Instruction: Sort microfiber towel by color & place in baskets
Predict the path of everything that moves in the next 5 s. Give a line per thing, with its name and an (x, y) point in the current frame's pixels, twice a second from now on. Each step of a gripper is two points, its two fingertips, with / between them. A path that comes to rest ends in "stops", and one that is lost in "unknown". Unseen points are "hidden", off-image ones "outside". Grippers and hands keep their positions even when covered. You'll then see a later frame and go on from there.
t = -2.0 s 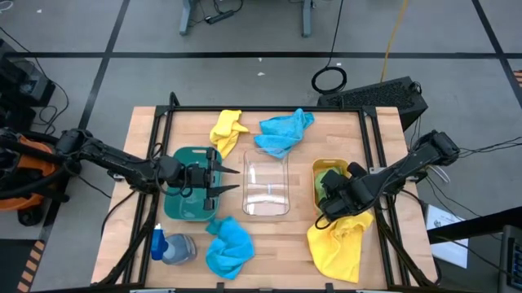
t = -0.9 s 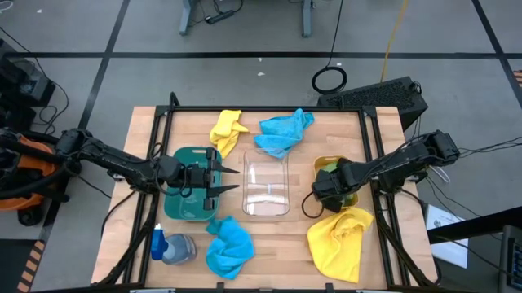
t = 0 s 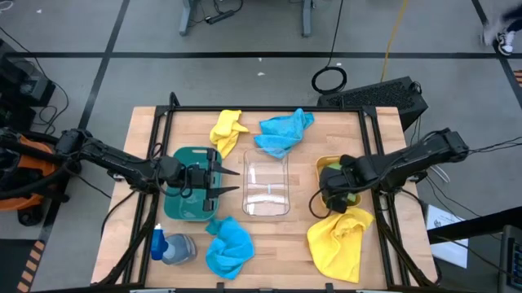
blue towel: (229, 247) (229, 247) (229, 247) (229, 247) (229, 247) (229, 247) (233, 249) (240, 240) (247, 224) (253, 219) (257, 213)
robot's left gripper: (239, 174)/(239, 187) (239, 175)/(239, 187) (240, 180)/(238, 192) (230, 221)/(225, 233) (242, 236)/(236, 251) (238, 241)/(233, 256) (236, 247)/(235, 250) (243, 238)/(243, 239) (252, 209)/(252, 211) (257, 210)/(257, 211) (258, 217)/(257, 218)
robot's right gripper: (334, 188)/(335, 185) (335, 193)/(335, 192) (332, 185)/(333, 184) (314, 183)/(315, 180) (312, 181)/(314, 177) (309, 184)/(310, 181) (304, 190)/(305, 186) (279, 215)/(279, 210) (256, 239)/(255, 221) (249, 223)/(251, 206) (246, 215)/(249, 199)

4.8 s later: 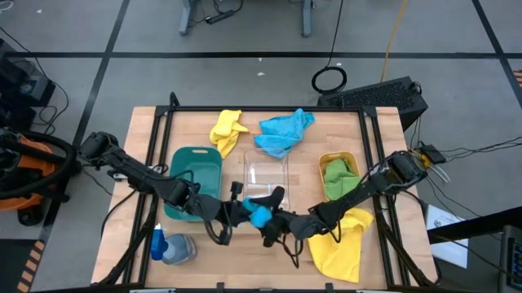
blue towel: (257, 213) (258, 212) (264, 195) (263, 177) stops
robot's left gripper: (257, 217)/(257, 218) (256, 210)/(255, 215) (249, 192)/(248, 207) (244, 192)/(244, 206) (246, 194)/(245, 208) (248, 195)/(247, 210) (248, 199)/(248, 214) (249, 200)/(248, 215) (249, 200)/(248, 215) (249, 199)/(248, 214) (250, 195)/(249, 210)
robot's right gripper: (246, 218)/(249, 200) (250, 211)/(251, 204) (264, 192)/(264, 191) (264, 170)/(264, 169) (261, 176)/(262, 174) (263, 181)/(264, 172) (268, 181)/(270, 165) (268, 180)/(270, 161) (267, 180)/(269, 158) (266, 176)/(266, 175) (265, 177)/(265, 176)

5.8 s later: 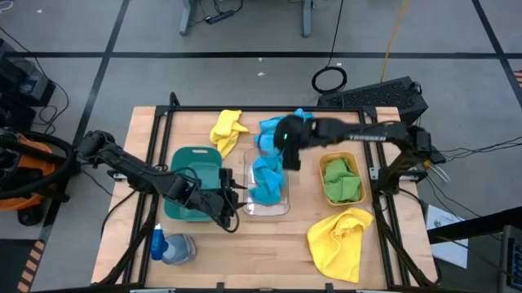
blue towel: (282, 133) (282, 133) (282, 133) (281, 134) (282, 140) (273, 153) (266, 164) (266, 169) (265, 177) stops
robot's left gripper: (247, 188)/(247, 202) (248, 183)/(248, 197) (249, 183)/(249, 197) (249, 183)/(249, 198) (255, 173)/(255, 187) (262, 158)/(265, 172) (261, 167)/(264, 183) (257, 160)/(260, 175) (261, 173)/(261, 174) (259, 179)/(259, 179) (264, 173)/(264, 175)
robot's right gripper: (281, 151)/(282, 141) (294, 145)/(296, 132) (293, 146)/(294, 133) (294, 146)/(294, 145) (291, 136)/(291, 136) (277, 148)/(277, 148) (272, 158)/(272, 158) (268, 162)/(268, 162) (272, 173)/(272, 167) (278, 183)/(279, 171) (271, 186)/(271, 183)

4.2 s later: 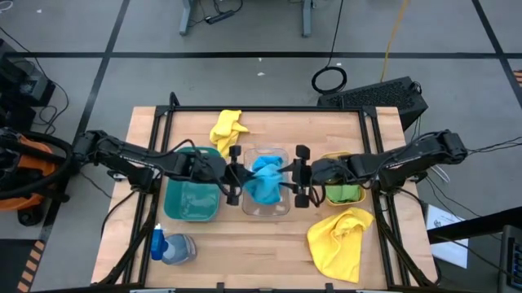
robot's left gripper: (258, 175)/(258, 175) (263, 177)/(263, 177) (265, 174)/(265, 176) (260, 186)/(260, 188) (269, 170)/(270, 181) (249, 173)/(249, 187) (260, 187)/(260, 188) (254, 178)/(253, 183) (246, 149)/(247, 156) (237, 135)/(239, 140) (229, 127)/(230, 131)
robot's right gripper: (277, 182)/(277, 172) (274, 183)/(275, 173) (271, 179)/(271, 178) (278, 179)/(278, 179) (281, 174)/(281, 174) (275, 181)/(275, 181) (277, 174)/(277, 174) (270, 178)/(270, 178) (269, 181)/(269, 181) (269, 174)/(269, 174) (262, 183)/(262, 183)

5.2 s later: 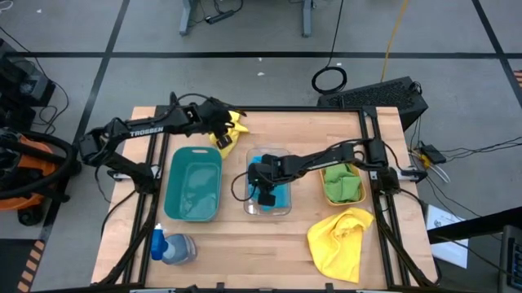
small yellow towel: (227, 132) (227, 132) (228, 133) (229, 132) (231, 132) (224, 143) (221, 154) (218, 159) (215, 163) (213, 170) (209, 173)
robot's left gripper: (225, 122)/(228, 128) (223, 127)/(228, 136) (226, 133)/(231, 141) (227, 139)/(228, 139) (227, 131)/(227, 132) (220, 148)/(220, 149) (223, 161)/(223, 162) (219, 162)/(220, 174) (206, 162)/(210, 177) (200, 163)/(205, 176) (196, 167)/(200, 182)
robot's right gripper: (260, 183)/(260, 183) (262, 182)/(262, 182) (263, 187)/(263, 187) (260, 187)/(260, 187) (243, 176)/(243, 176) (226, 156)/(228, 147) (221, 163)/(225, 142) (220, 168)/(220, 166) (217, 171)/(217, 170) (217, 176)/(217, 174) (212, 178)/(212, 176)

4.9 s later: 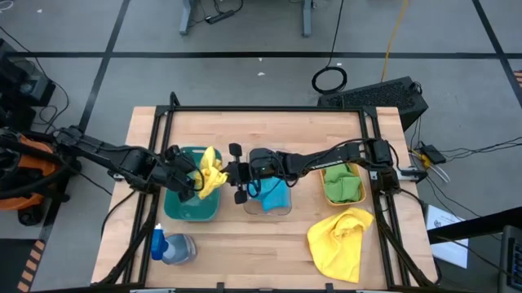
large yellow towel: (338, 243) (338, 243) (338, 243) (338, 243) (338, 243) (338, 243) (338, 243) (338, 243) (337, 244) (332, 247) (307, 250)
robot's left gripper: (196, 166)/(201, 180) (199, 171)/(200, 187) (207, 168)/(210, 187) (198, 174)/(198, 176) (198, 174)/(199, 177) (195, 173)/(199, 184) (207, 164)/(210, 178) (225, 171)/(228, 185) (240, 185)/(241, 200) stops
robot's right gripper: (212, 178)/(212, 176) (212, 176)/(212, 174) (210, 176)/(210, 175) (221, 181)/(221, 168) (239, 181)/(239, 166) (273, 193)/(271, 181) (298, 213)/(297, 200) (321, 242)/(326, 224) (327, 247)/(331, 231) (325, 244)/(326, 238) (302, 246)/(302, 245)

